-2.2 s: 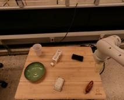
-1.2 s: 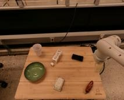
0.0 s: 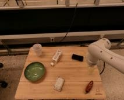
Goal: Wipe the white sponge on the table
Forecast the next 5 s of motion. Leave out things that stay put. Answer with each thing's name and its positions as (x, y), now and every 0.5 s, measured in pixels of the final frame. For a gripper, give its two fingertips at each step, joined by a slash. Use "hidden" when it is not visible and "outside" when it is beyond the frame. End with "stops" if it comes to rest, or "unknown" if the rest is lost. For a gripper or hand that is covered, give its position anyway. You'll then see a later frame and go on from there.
robot's right gripper: (89, 74)/(85, 60) (83, 76)/(78, 62) (79, 77)/(73, 64) (77, 79)/(70, 67) (74, 82)/(66, 70) (71, 83)/(62, 72) (69, 85)/(60, 75) (68, 85)/(59, 75) (67, 85)/(58, 75) stops

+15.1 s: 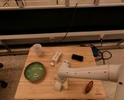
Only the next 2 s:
robot's right gripper: (64, 88)/(54, 78) (64, 88)/(54, 78) (65, 87)/(55, 78) (64, 87)/(56, 79) (62, 84)/(59, 82)

